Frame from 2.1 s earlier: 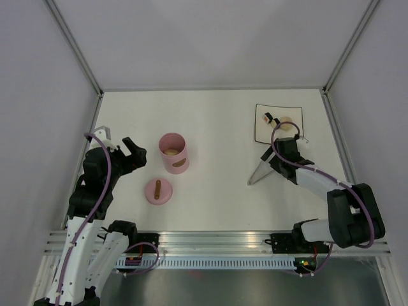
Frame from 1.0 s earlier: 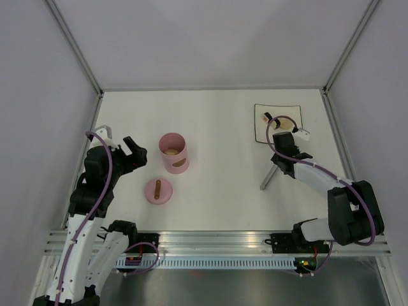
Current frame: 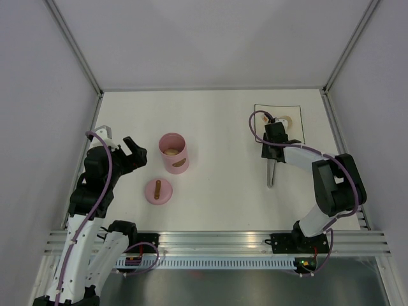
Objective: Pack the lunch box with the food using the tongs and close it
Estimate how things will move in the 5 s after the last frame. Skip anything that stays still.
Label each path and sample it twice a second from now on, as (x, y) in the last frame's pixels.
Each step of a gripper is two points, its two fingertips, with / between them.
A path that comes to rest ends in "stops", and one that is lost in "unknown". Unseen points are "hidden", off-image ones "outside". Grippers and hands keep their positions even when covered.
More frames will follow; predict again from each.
metal tongs: (272, 154) (272, 154) (273, 154) (273, 153) (274, 143) (281, 125) (289, 125) (291, 127) (291, 130) (289, 132) (287, 133)
robot's right gripper: (267, 153)/(277, 154) (263, 153)/(280, 155) (263, 158)/(281, 162) (266, 157)/(277, 160) (268, 149)/(275, 150) (276, 124)/(284, 126) (286, 128)/(295, 132) (284, 129)/(295, 133) (284, 133)/(295, 138) (280, 133)/(292, 138) (280, 134)/(291, 140)

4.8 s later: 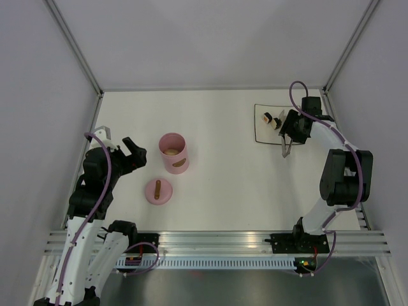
metal tongs: (288, 133) (286, 135) (287, 128) (290, 109) (232, 104) (201, 134) (193, 146) (192, 147) (215, 130) (260, 120) (276, 128)
round beige food piece: (286, 122) (286, 121) (285, 120) (282, 100) (214, 94) (181, 128) (173, 143) (174, 149) stops
robot's right gripper: (280, 134)/(292, 140) (280, 137)/(286, 140) (284, 130)/(288, 132) (287, 109)/(291, 111) (225, 107)/(228, 107) (190, 144)/(193, 142) (191, 153)/(195, 151) (187, 152)/(196, 148) (197, 136)/(206, 134) (263, 122)/(274, 124) (279, 131)/(289, 134)

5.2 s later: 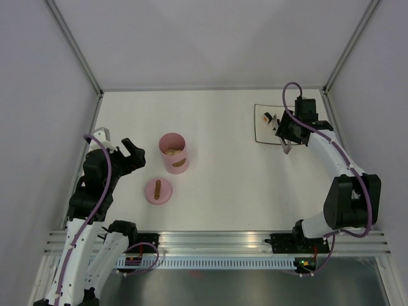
metal tongs: (283, 132) (281, 134) (279, 127) (245, 120) (203, 137) (195, 151) (212, 141) (234, 127) (260, 121) (275, 130) (274, 130)
sushi piece with black band: (277, 124) (278, 124) (275, 113) (232, 106) (181, 125) (173, 142) (172, 147) (170, 150) stops
robot's right gripper: (277, 134)/(288, 137) (277, 136)/(285, 138) (280, 133)/(282, 134) (236, 112)/(238, 112) (197, 142)/(200, 141) (193, 153)/(195, 152) (189, 158)/(196, 155) (195, 140)/(204, 138) (258, 123)/(268, 126) (273, 129)/(284, 131) (271, 128)/(281, 130)

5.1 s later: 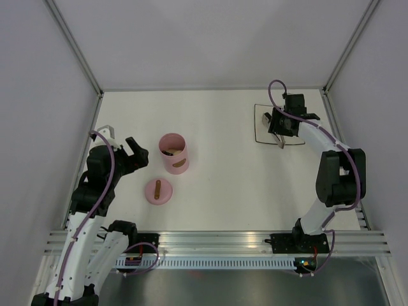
metal tongs: (274, 130) (262, 122) (236, 114) (208, 133) (192, 152) (192, 152) (211, 148) (253, 148) (282, 146) (280, 145) (278, 148)
sushi roll with orange centre: (267, 117) (252, 107) (221, 98) (187, 119) (169, 142) (174, 146) (178, 147) stops
robot's left gripper: (125, 158)/(146, 151) (126, 158)/(147, 151) (125, 158)/(146, 151) (125, 158)/(146, 151) (125, 158)/(146, 151) (125, 158)/(146, 151) (125, 158)/(146, 151) (125, 158)/(146, 151) (125, 158)/(146, 151) (127, 160)/(148, 153) (139, 177)/(156, 167)
robot's right gripper: (270, 131)/(280, 132) (270, 132)/(275, 133) (237, 114)/(241, 114) (193, 145)/(197, 143) (190, 156)/(193, 154) (186, 159)/(195, 155) (213, 130)/(222, 129) (263, 127)/(272, 130) (276, 146)/(285, 149) (277, 146)/(288, 151) (274, 140)/(291, 147)

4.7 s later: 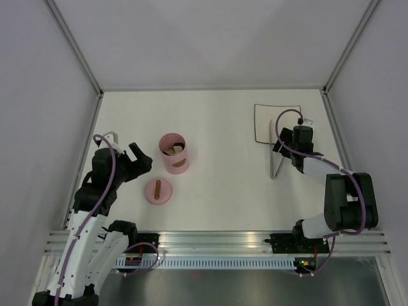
pink lid with brown strap: (158, 191) (158, 191) (158, 192) (157, 192) (156, 179) (154, 157) (162, 138) (172, 136) (172, 143) (170, 141) (169, 138)
robot's left gripper: (131, 168)/(151, 159) (141, 181)/(158, 172) (147, 190)/(162, 184) (151, 191)/(159, 188) (156, 187)/(156, 187) (145, 161)/(145, 161) (167, 135)/(167, 135) (173, 135)/(173, 135) (170, 141)/(170, 141) (167, 139)/(167, 139) (166, 136)/(166, 136)
robot's right gripper: (276, 145)/(290, 151) (275, 137)/(294, 144) (275, 140)/(294, 147) (275, 141)/(294, 148) (276, 142)/(294, 149) (278, 138)/(297, 146) (278, 138)/(296, 146) (273, 142)/(291, 150) (271, 143)/(288, 151) stops

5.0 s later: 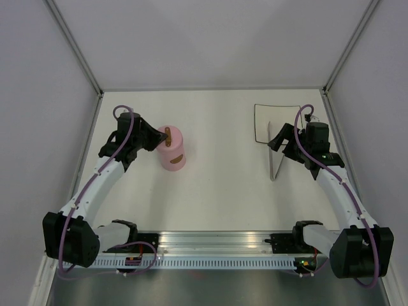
pink lid with brown strap: (169, 138) (169, 139) (167, 139) (166, 136) (166, 140) (174, 144) (177, 156) (176, 156) (176, 156) (175, 156) (159, 151)
pink cylindrical lunch box: (171, 150) (171, 149) (170, 149) (169, 149) (168, 149) (176, 154) (178, 164) (178, 164) (178, 164) (177, 164) (162, 159)
robot's left gripper: (166, 135)/(166, 135) (165, 137)/(165, 137) (164, 136)/(164, 136) (164, 132)/(164, 132) (163, 137)/(163, 137) (169, 141)/(169, 141) (172, 154)/(174, 152) (162, 136)/(163, 136) (171, 147)/(171, 147) (169, 152)/(169, 152) (146, 147)/(146, 147)
robot's right gripper: (269, 144)/(286, 152) (269, 144)/(286, 152) (267, 142)/(284, 149) (265, 143)/(282, 150) (265, 143)/(281, 150) (246, 144)/(262, 148) (198, 149)/(209, 147) (181, 146)/(181, 146) (181, 156)/(181, 156) (180, 156)/(180, 156) (156, 147)/(156, 147)

